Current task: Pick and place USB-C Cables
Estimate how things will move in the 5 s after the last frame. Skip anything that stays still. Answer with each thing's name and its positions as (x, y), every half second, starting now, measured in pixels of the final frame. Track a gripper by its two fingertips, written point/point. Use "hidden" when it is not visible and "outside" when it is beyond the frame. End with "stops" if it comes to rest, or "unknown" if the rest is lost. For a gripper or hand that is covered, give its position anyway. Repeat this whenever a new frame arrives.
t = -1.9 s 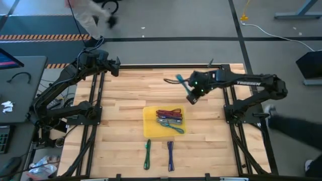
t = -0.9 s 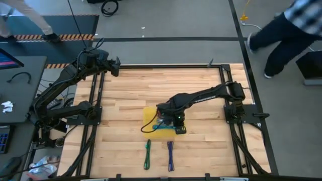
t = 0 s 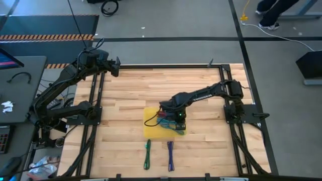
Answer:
yellow plastic tray: (165, 121) (165, 122) (165, 122) (165, 122) (165, 122) (165, 122) (162, 116) (162, 114) stops
turquoise blue cable: (169, 122) (169, 121) (169, 121) (169, 121) (169, 121) (169, 121) (167, 115) (167, 113) stops
red cable: (169, 113) (169, 113) (169, 113) (169, 113) (169, 113) (169, 113) (168, 108) (168, 106) stops
teal green cable: (173, 129) (172, 129) (172, 129) (172, 129) (172, 129) (172, 129) (170, 124) (170, 121) (171, 120) stops
robot's left gripper: (116, 62)/(120, 64) (116, 62)/(120, 64) (116, 63)/(120, 64) (111, 76)/(115, 77) (113, 73)/(117, 74) stops
robot's right gripper: (180, 125)/(180, 125) (178, 125)/(178, 123) (174, 121)/(174, 116) (165, 102)/(165, 97) (169, 109)/(169, 104) (168, 111)/(168, 107) (168, 105)/(168, 104) (169, 100)/(169, 100) (168, 101)/(168, 100) (161, 97)/(161, 93) (173, 60)/(174, 57)

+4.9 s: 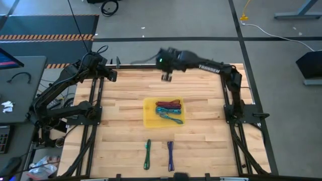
dark green cable: (147, 155) (147, 155) (147, 155) (147, 155) (147, 155) (147, 155) (147, 155) (148, 154) (152, 146) (150, 118) (150, 102)
robot's left gripper: (111, 72)/(116, 73) (109, 80)/(113, 81) (114, 97)/(118, 98) (139, 119)/(142, 119) (148, 144)/(148, 144) (145, 155)/(146, 155) (146, 153)/(151, 154) (148, 152)/(152, 152) (154, 146)/(155, 146) (147, 110)/(148, 111) (153, 96)/(153, 97)
robot's right gripper: (164, 67)/(165, 63) (190, 58)/(190, 57) (188, 54)/(188, 54) (190, 48)/(190, 47) (187, 48)/(187, 47) (186, 48)/(186, 48) (185, 49)/(185, 48) (184, 49)/(185, 49) (184, 49)/(185, 49) (184, 49)/(185, 49) (184, 53)/(184, 53)

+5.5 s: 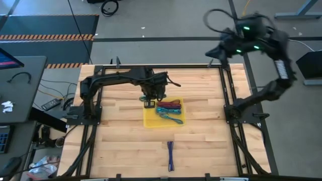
dark green cable: (153, 98) (166, 113) (167, 116) (165, 118) (166, 120) stops
robot's left gripper: (153, 98)/(153, 99) (166, 112)/(166, 113) (167, 117)/(167, 118) (165, 116)/(165, 117) (166, 122)/(166, 122) (168, 121)/(168, 122) (171, 117)/(171, 122) (170, 89)/(171, 95) (130, 61)/(134, 66) (107, 54)/(111, 60) (103, 56)/(106, 62)
robot's right gripper: (204, 55)/(205, 55) (226, 51)/(226, 51) (221, 52)/(221, 52) (215, 53)/(215, 52) (214, 53)/(214, 53) (214, 53)/(214, 53) (213, 54)/(214, 54) (214, 67)/(214, 67) (206, 95)/(206, 95) (169, 131)/(169, 130) (161, 162)/(163, 161)

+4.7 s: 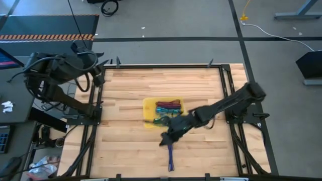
indigo cable: (171, 156) (171, 156) (170, 156) (168, 157) (168, 154) (172, 134) (175, 114) (176, 100) (171, 110) (168, 115) (169, 115)
robot's right gripper: (160, 145)/(161, 145) (168, 167)/(171, 166) (170, 161)/(174, 160) (167, 164)/(172, 164) (169, 164)/(169, 164) (155, 118)/(155, 117) (173, 97)/(174, 96) (179, 104)/(179, 103) (170, 114)/(169, 113) (172, 116)/(171, 116) (176, 116)/(176, 115)

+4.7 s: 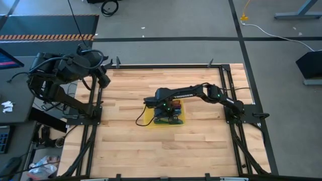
robot's left gripper: (109, 58)/(113, 63) (109, 58)/(113, 63) (109, 58)/(113, 63) (109, 58)/(113, 63) (109, 59)/(113, 64) (109, 59)/(113, 64) (109, 59)/(113, 64) (109, 59)/(113, 64) (109, 59)/(113, 64) (109, 59)/(113, 64) (111, 64)/(114, 70)
robot's right gripper: (172, 116)/(172, 115) (177, 116)/(177, 116) (177, 117)/(176, 112) (157, 102)/(156, 97) (161, 98)/(161, 94) (164, 102)/(163, 98) (163, 101)/(163, 100) (160, 97)/(160, 97) (160, 98)/(160, 98) (159, 98)/(159, 97) (160, 90)/(160, 87)

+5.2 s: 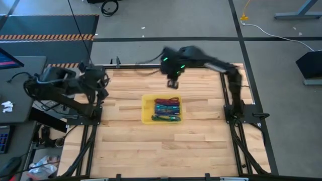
robot's left gripper: (108, 73)/(111, 78) (111, 89)/(111, 89) (111, 92)/(111, 92) (116, 97)/(116, 97) (123, 104)/(123, 104) (124, 109)/(124, 109) stops
robot's right gripper: (167, 81)/(167, 79) (206, 54)/(206, 54) (235, 64)/(235, 64) (217, 85)/(217, 85) (205, 92)/(205, 92) (201, 102)/(201, 102) (198, 103)/(198, 102) (198, 100)/(198, 100) stops

